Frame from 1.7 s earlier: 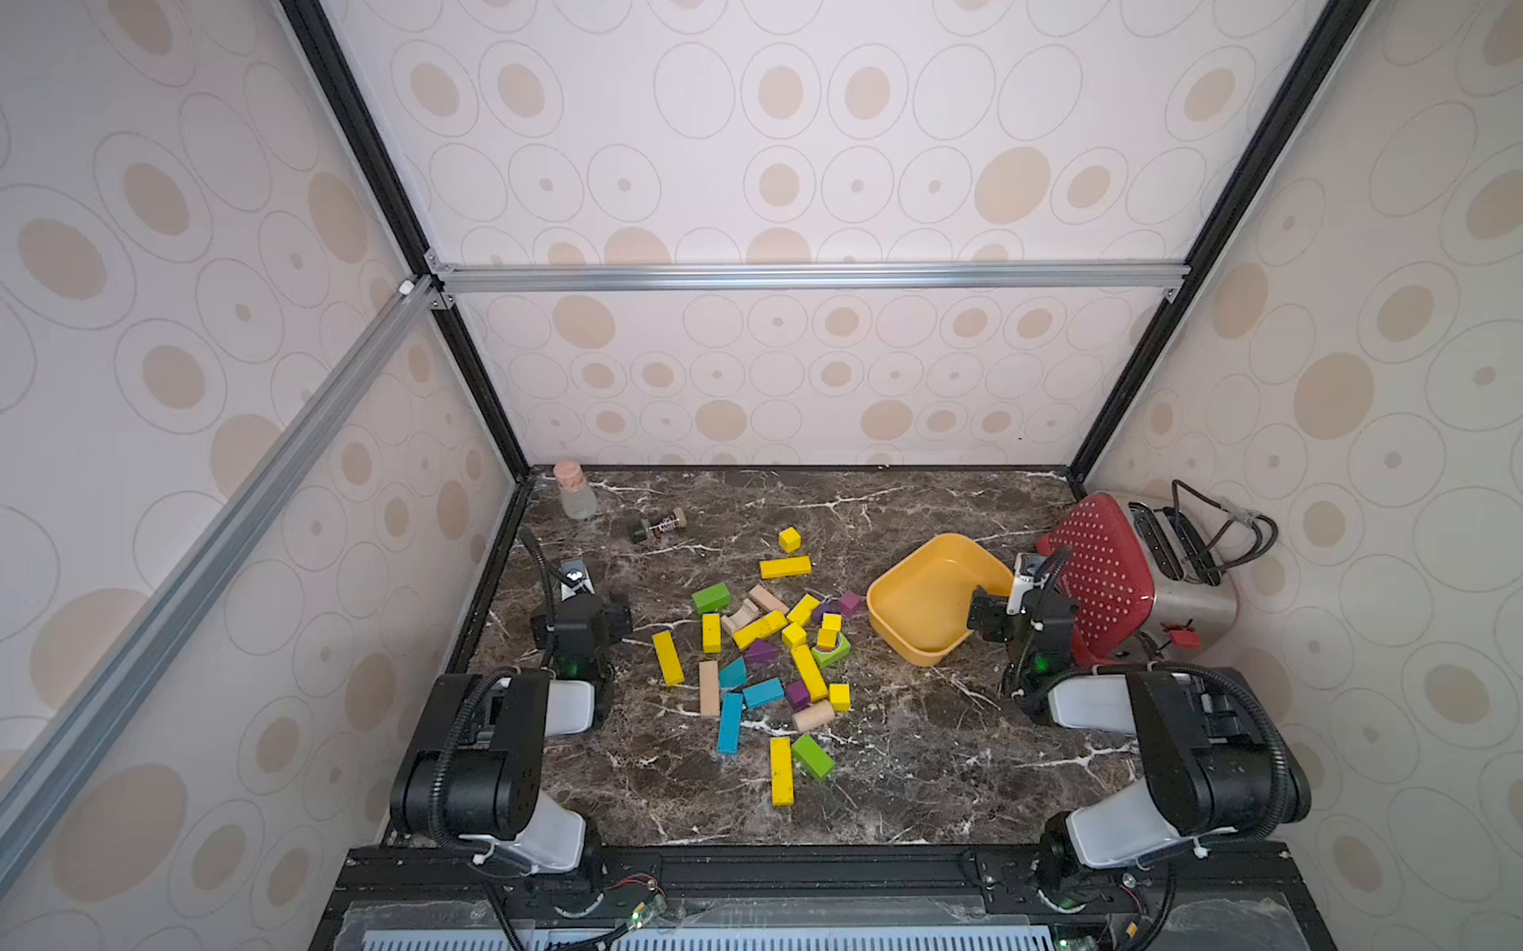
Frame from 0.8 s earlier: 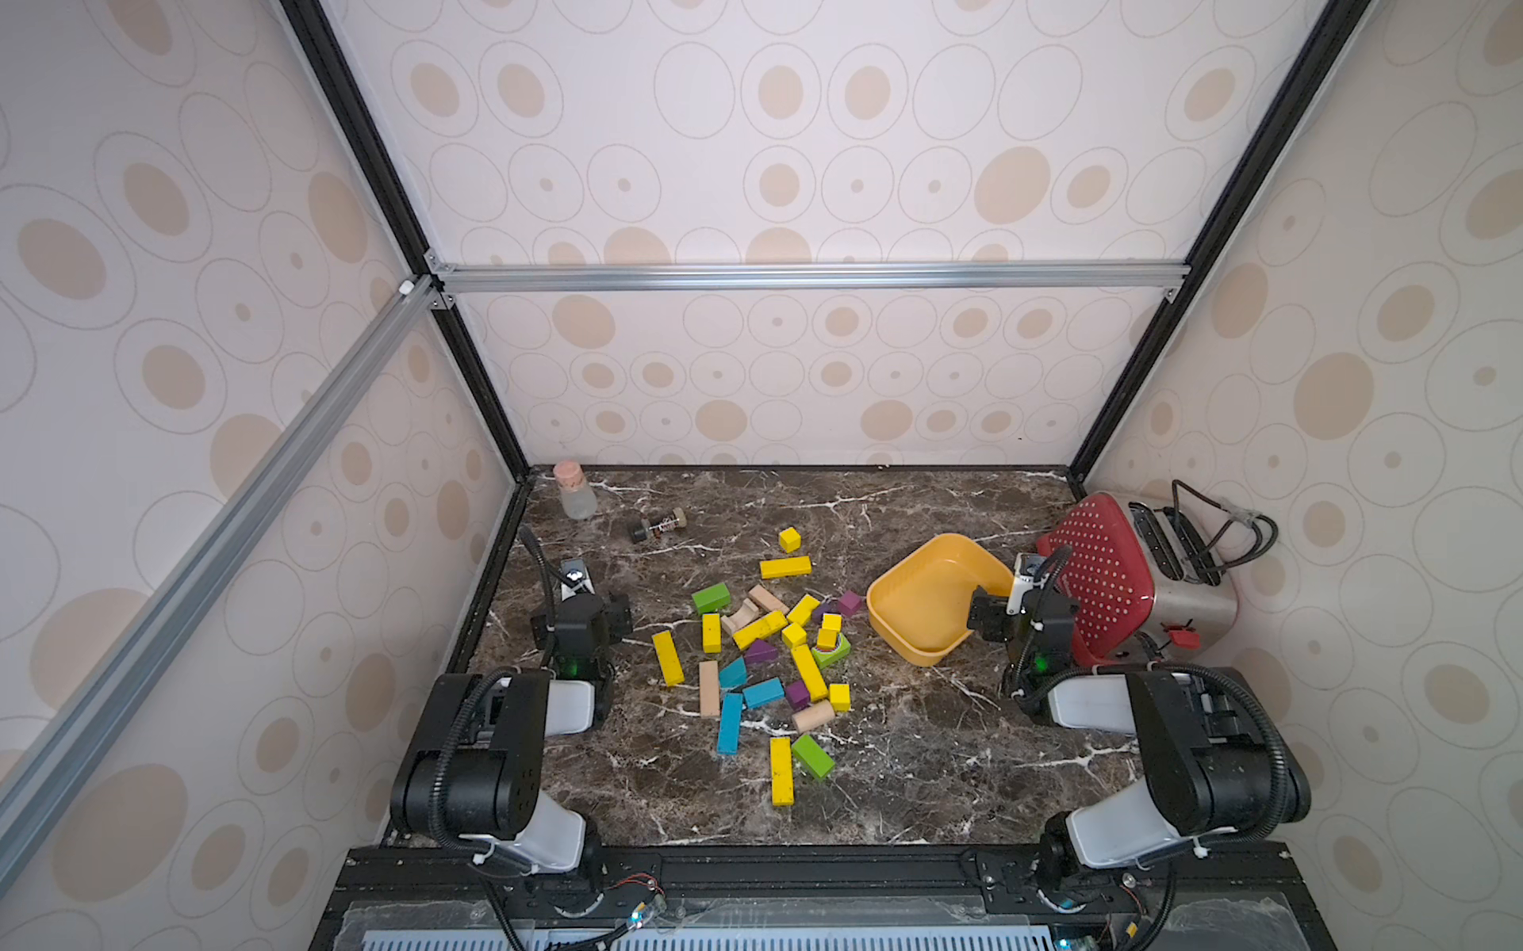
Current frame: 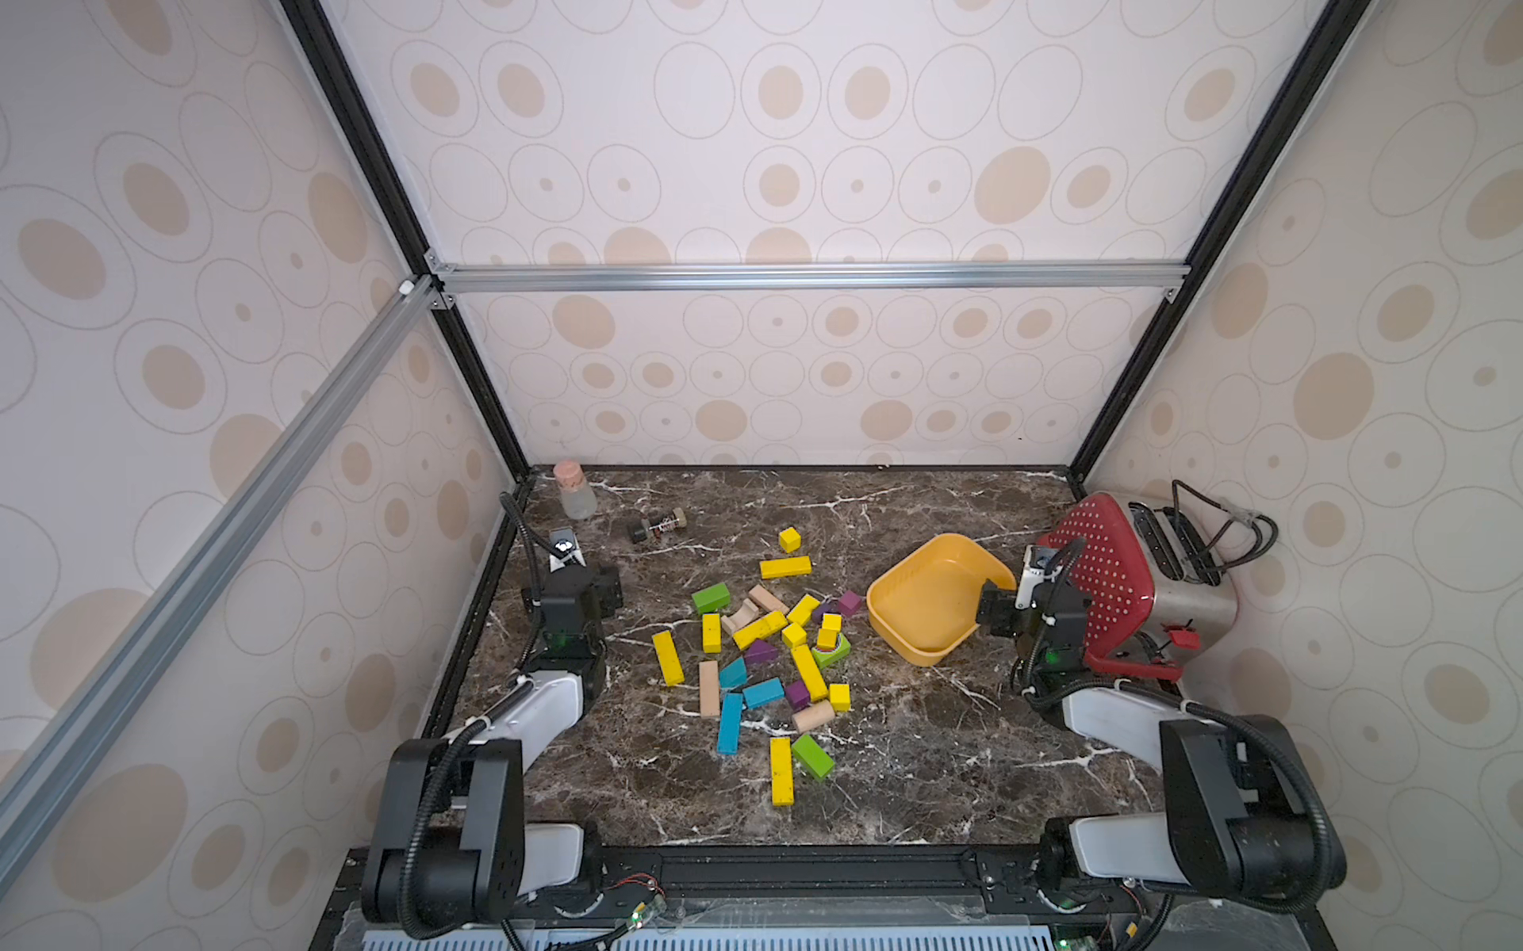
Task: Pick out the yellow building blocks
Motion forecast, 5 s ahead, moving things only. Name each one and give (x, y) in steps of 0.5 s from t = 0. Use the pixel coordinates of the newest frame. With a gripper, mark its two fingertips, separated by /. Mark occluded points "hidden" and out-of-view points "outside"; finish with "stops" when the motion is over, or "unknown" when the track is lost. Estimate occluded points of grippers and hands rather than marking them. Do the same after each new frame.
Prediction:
left gripper: (616, 604)/(616, 582) (649, 605)/(653, 582) (683, 606)/(689, 581) (708, 614)/(719, 587) (705, 641)/(720, 612) (702, 659)/(719, 630) (714, 670)/(731, 642) (707, 686)/(723, 660) (707, 695)/(722, 671) stops
right gripper: (985, 621)/(988, 597) (946, 621)/(944, 597) (907, 622)/(901, 597) (872, 621)/(862, 594) (856, 636)/(845, 611) (842, 670)/(830, 647) (842, 694)/(828, 670) (840, 700)/(827, 676) stops

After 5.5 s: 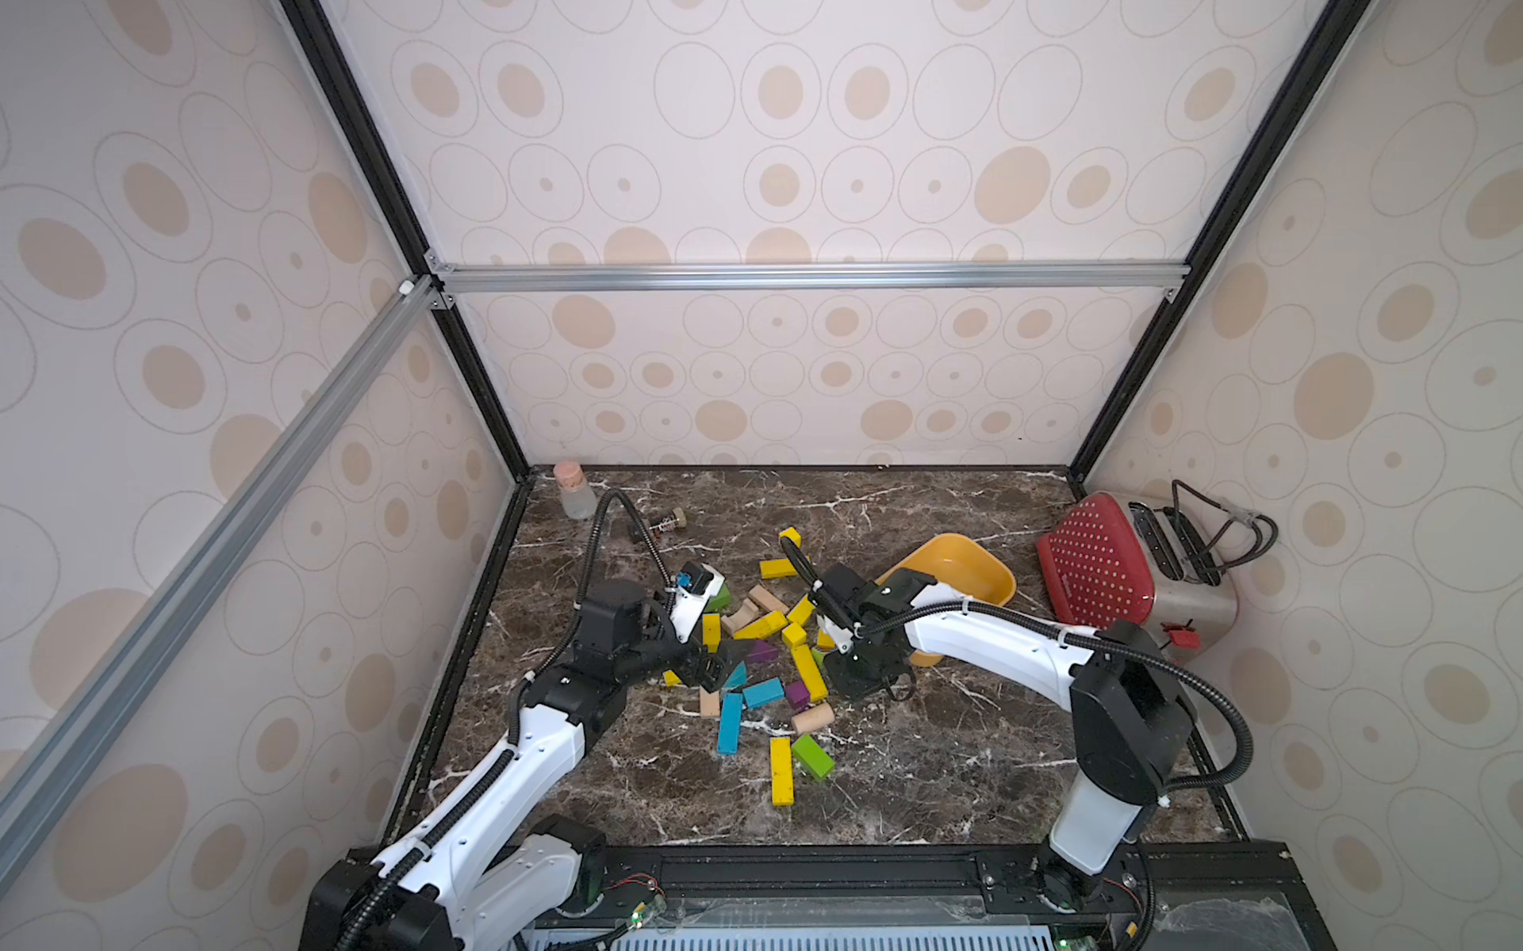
left gripper: (709, 687)/(721, 670) (712, 668)/(723, 651) (763, 647)/(779, 626) (813, 615)/(827, 596) (830, 606)/(845, 587) (828, 609)/(842, 590) (823, 609)/(838, 590) (816, 616)/(830, 597) (793, 642)/(808, 622) (770, 668)/(786, 647) (747, 694)/(764, 673)
right gripper: (847, 697)/(838, 678) (864, 678)/(854, 659) (922, 632)/(917, 611) (931, 594)/(929, 572) (945, 582)/(942, 561) (942, 578)/(940, 552) (949, 582)/(947, 554) (921, 618)/(919, 590) (888, 629)/(884, 602) (856, 640)/(849, 613) (823, 651)/(814, 625)

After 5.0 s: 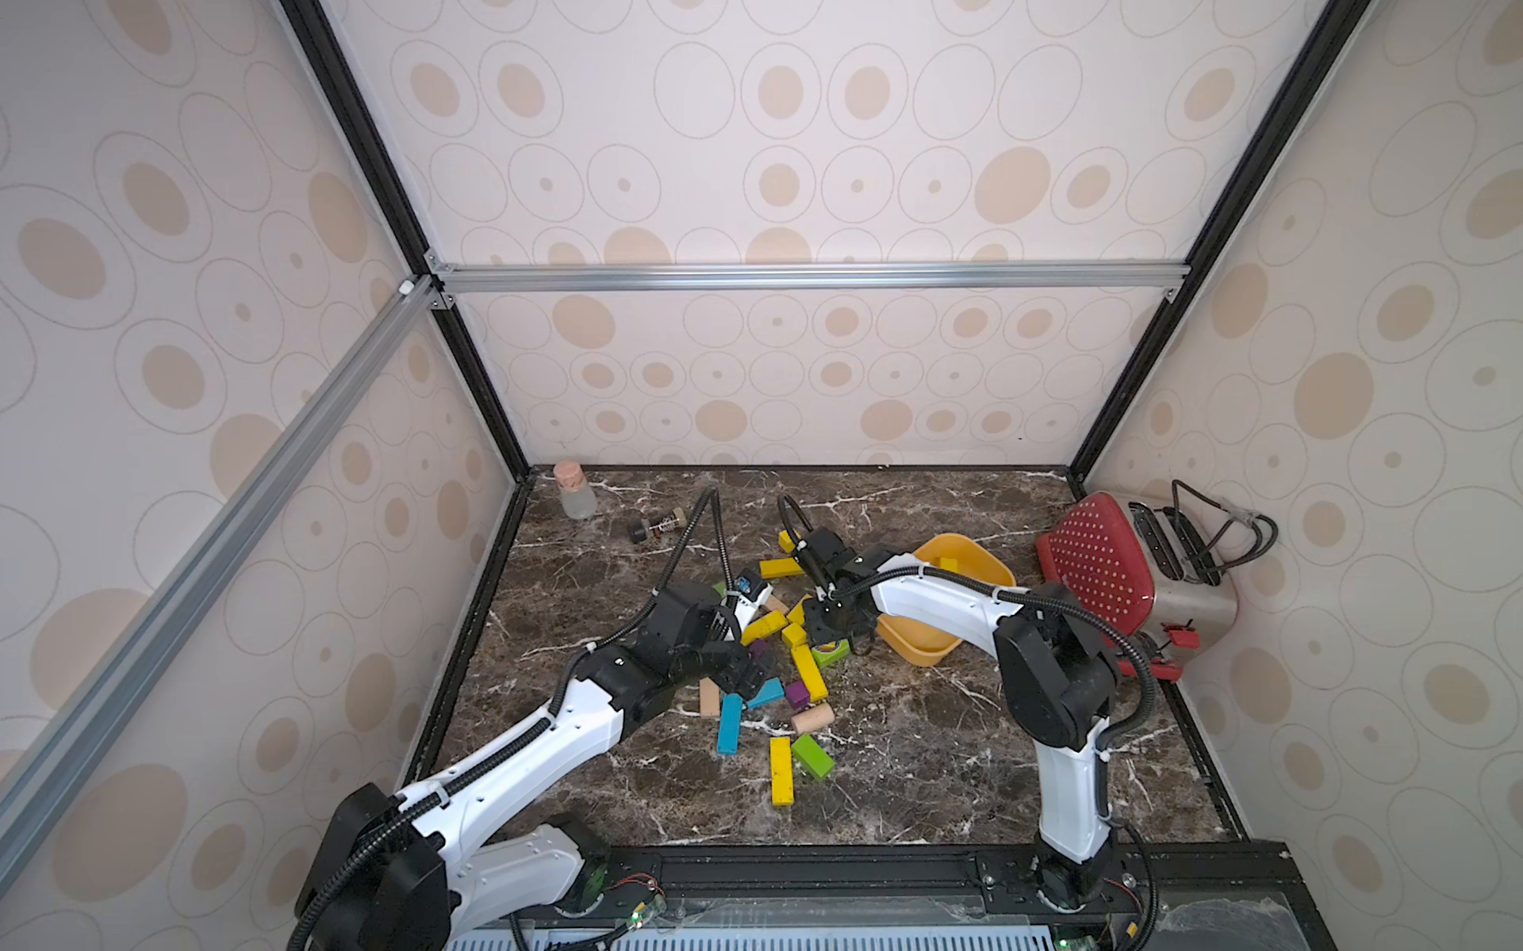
left gripper: (747, 694)/(764, 673) (749, 697)/(765, 675) (750, 699)/(767, 678) (751, 699)/(768, 678) (754, 696)/(771, 675) (758, 689)/(774, 668) (764, 673)/(781, 652) (782, 651)/(799, 629) (805, 627)/(820, 605) (827, 605)/(841, 584) (848, 592)/(862, 571)
right gripper: (823, 651)/(814, 625) (822, 655)/(811, 629) (820, 657)/(809, 632) (817, 651)/(809, 631) (819, 650)/(812, 631) (824, 651)/(817, 632) (831, 648)/(824, 629) (859, 640)/(852, 621) (901, 635)/(896, 616) (931, 632)/(929, 613) (952, 621)/(950, 602)

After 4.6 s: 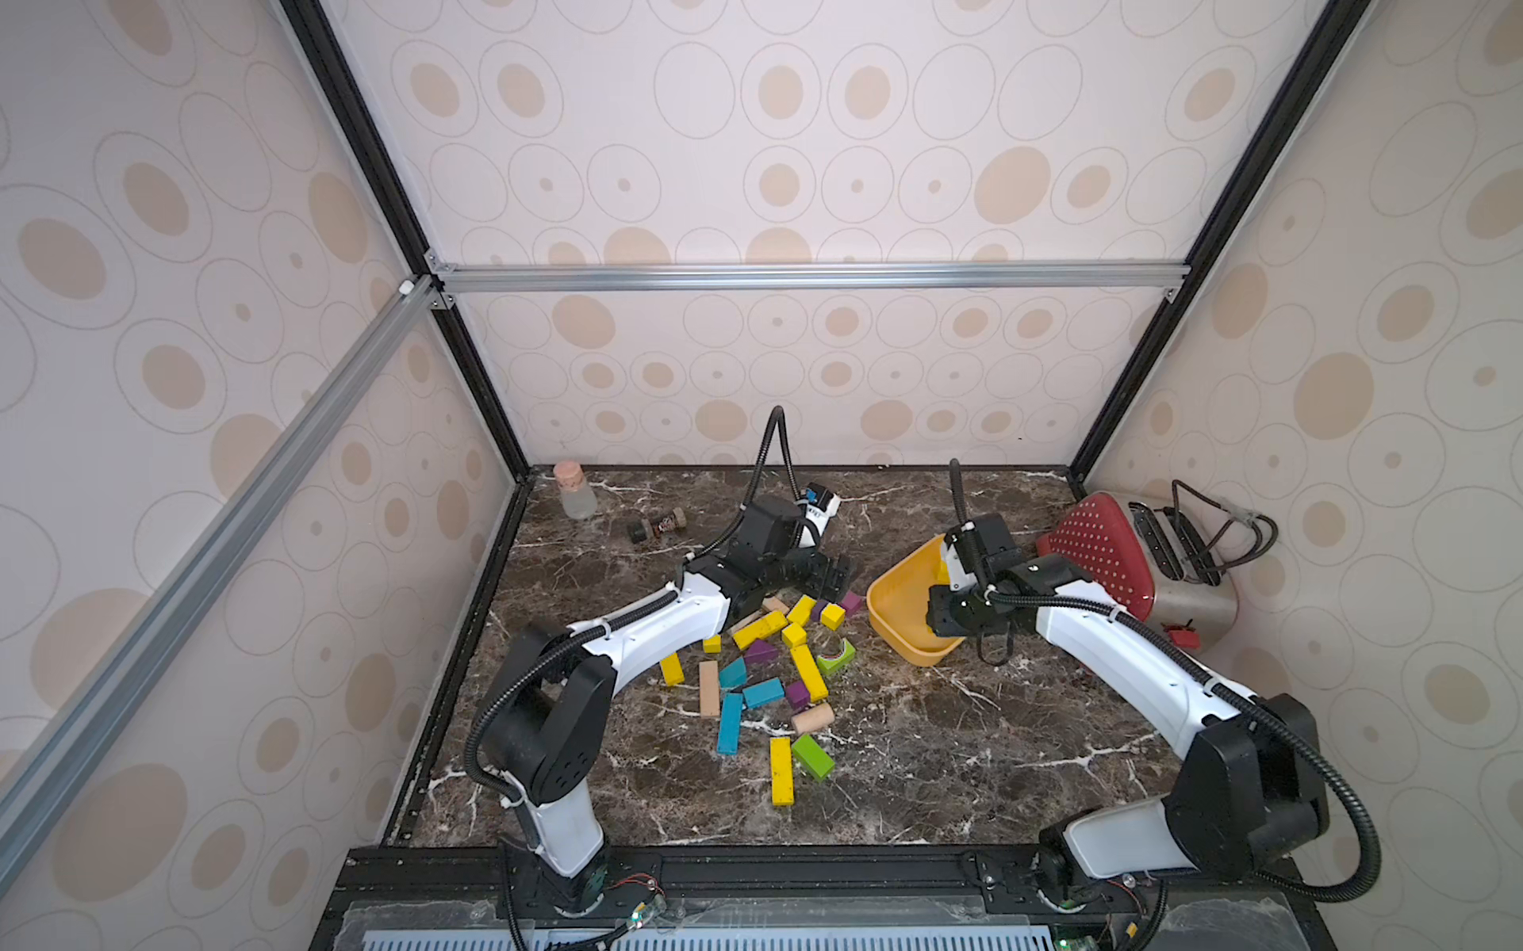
left gripper: (830, 602)/(845, 580) (852, 590)/(866, 568) (871, 585)/(888, 561) (883, 594)/(904, 568) (878, 599)/(899, 573) (876, 599)/(898, 573) (869, 595)/(890, 570) (855, 594)/(873, 570) (823, 600)/(838, 578) (783, 615)/(798, 593) (764, 620)/(781, 597)
right gripper: (935, 632)/(933, 613) (957, 618)/(954, 599) (966, 599)/(966, 580) (968, 592)/(968, 573) (964, 585)/(964, 561) (967, 581)/(969, 556) (961, 576)/(963, 550) (940, 575)/(941, 549) (898, 584)/(896, 558) (846, 580)/(841, 553) (814, 564)/(810, 540)

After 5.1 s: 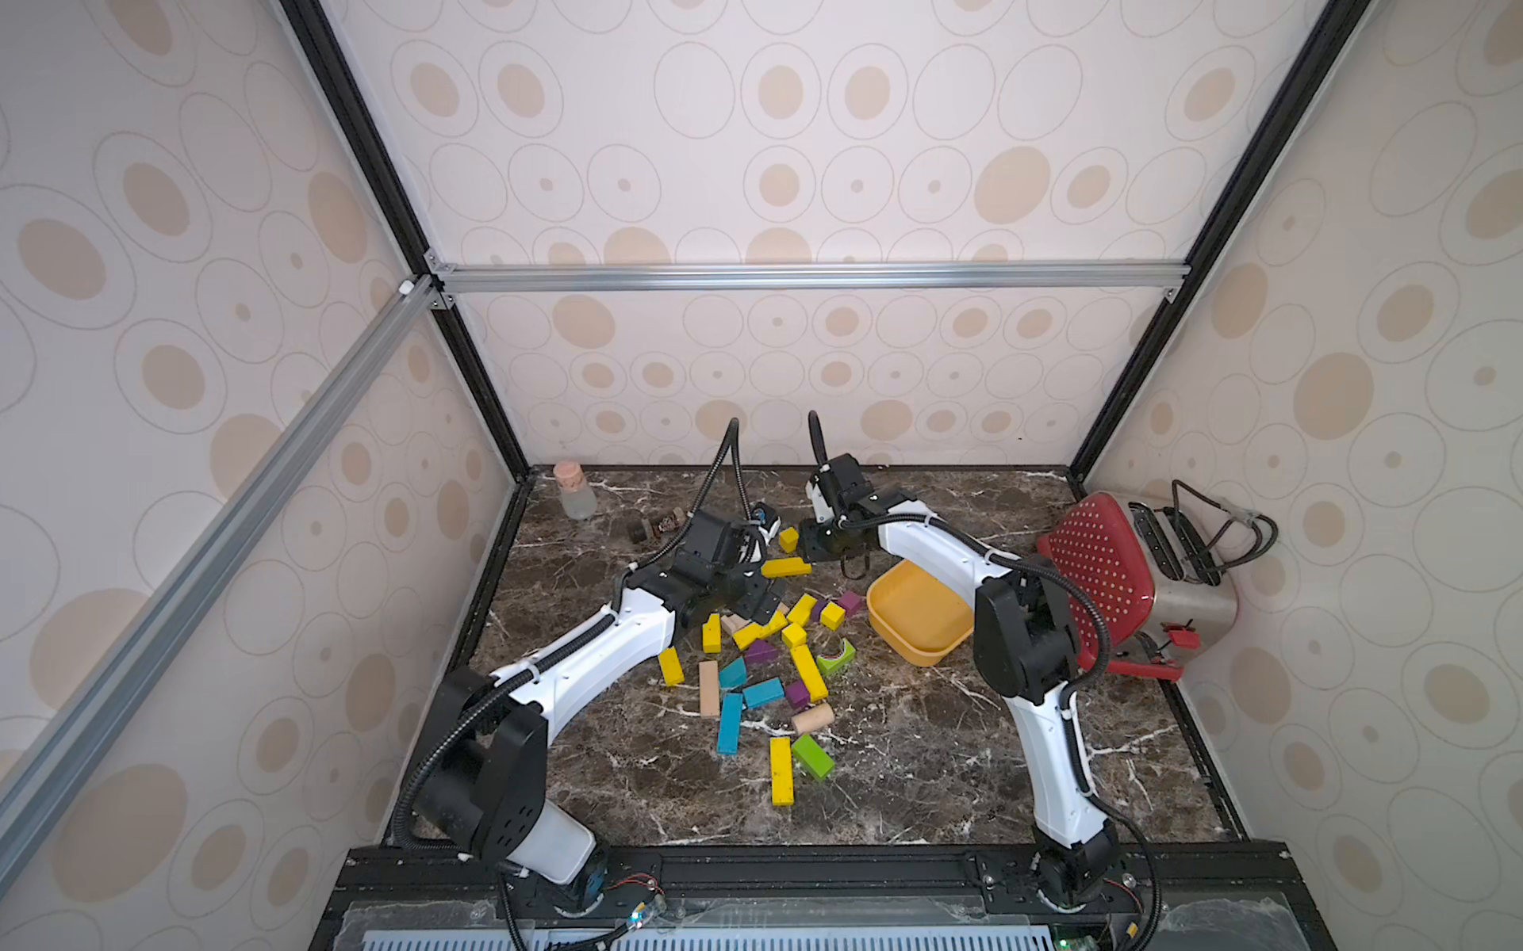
short yellow cylinder block: (788, 540) (788, 540) hidden hidden hidden hidden hidden (826, 542) (857, 559) hidden hidden
left gripper: (761, 621)/(778, 597) (754, 603)/(770, 576) (752, 599)/(769, 571) (752, 599)/(769, 570) (752, 597)/(769, 568) (754, 597)/(771, 568) (756, 591)/(773, 564) (758, 583)/(775, 557) (779, 582)/(796, 557) (815, 588)/(832, 564) (841, 597)/(859, 573)
right gripper: (809, 561)/(804, 537) (791, 553)/(787, 529) (788, 550)/(785, 526) (788, 553)/(785, 530) (788, 548)/(785, 528) (790, 547)/(787, 528) (798, 541)/(796, 522) (819, 548)/(815, 529) (858, 569)/(855, 550) (902, 593)/(901, 574) (927, 605)/(928, 586)

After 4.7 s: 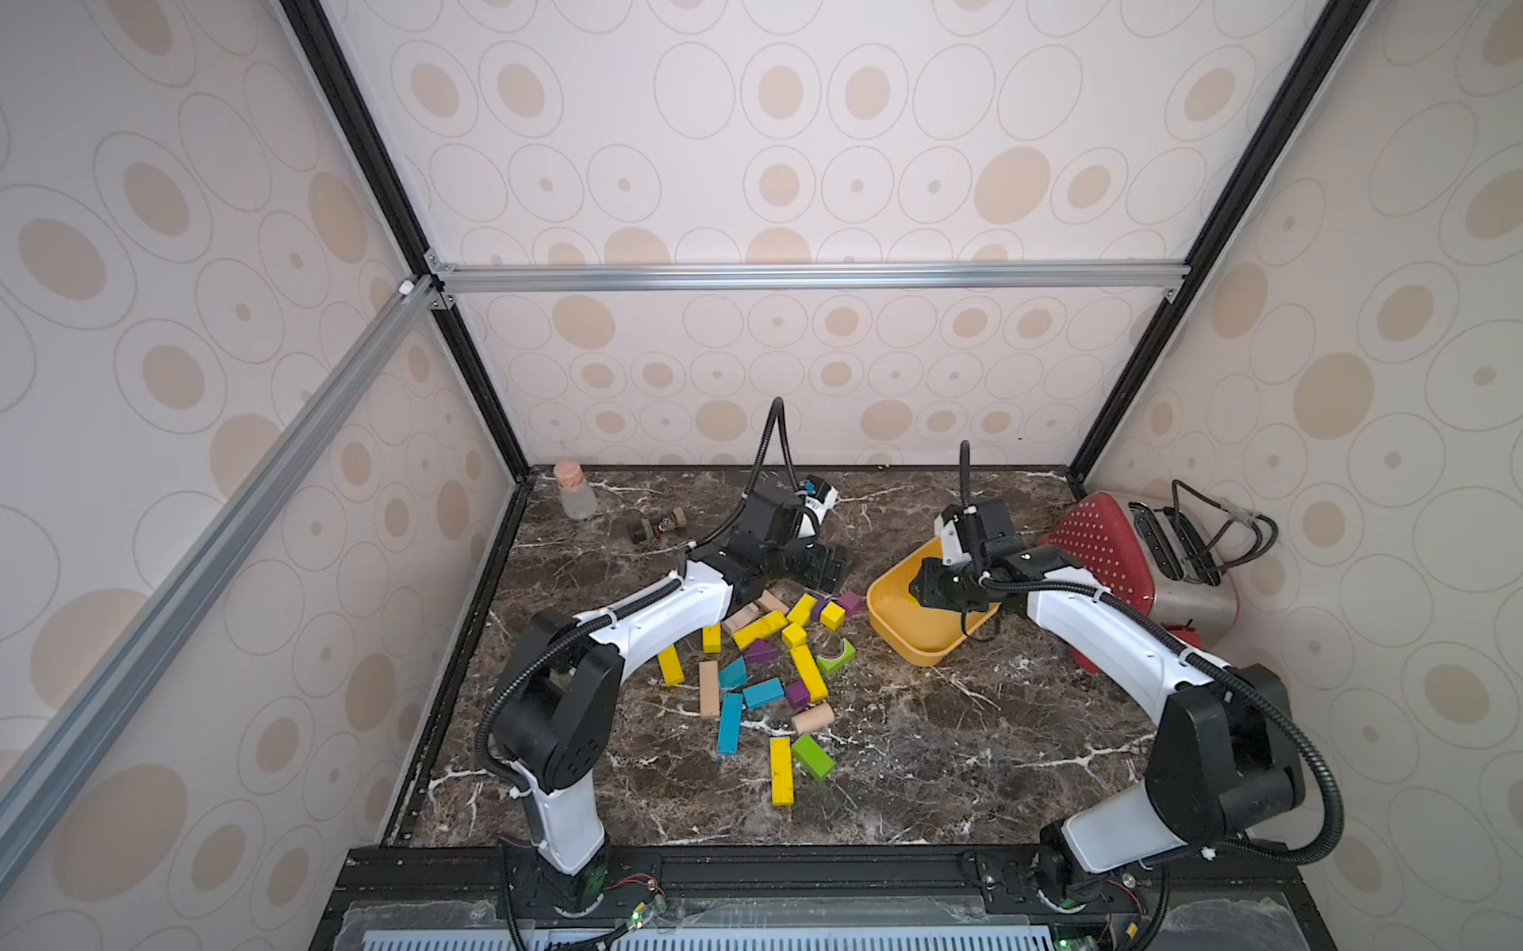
left gripper: (830, 592)/(847, 568) (848, 600)/(866, 576) (865, 608)/(886, 583) (871, 615)/(892, 589) (862, 619)/(883, 593) (857, 622)/(878, 596) (850, 626)/(871, 600) (843, 629)/(862, 605) (815, 646)/(834, 622) (788, 678)/(805, 654) (769, 702)/(785, 678)
right gripper: (919, 602)/(919, 582) (933, 608)/(934, 589) (948, 614)/(950, 595) (953, 612)/(955, 593) (945, 603)/(948, 583) (944, 600)/(946, 576) (943, 597)/(946, 569) (928, 601)/(930, 575) (900, 633)/(900, 605) (893, 673)/(888, 645) (889, 708)/(880, 682)

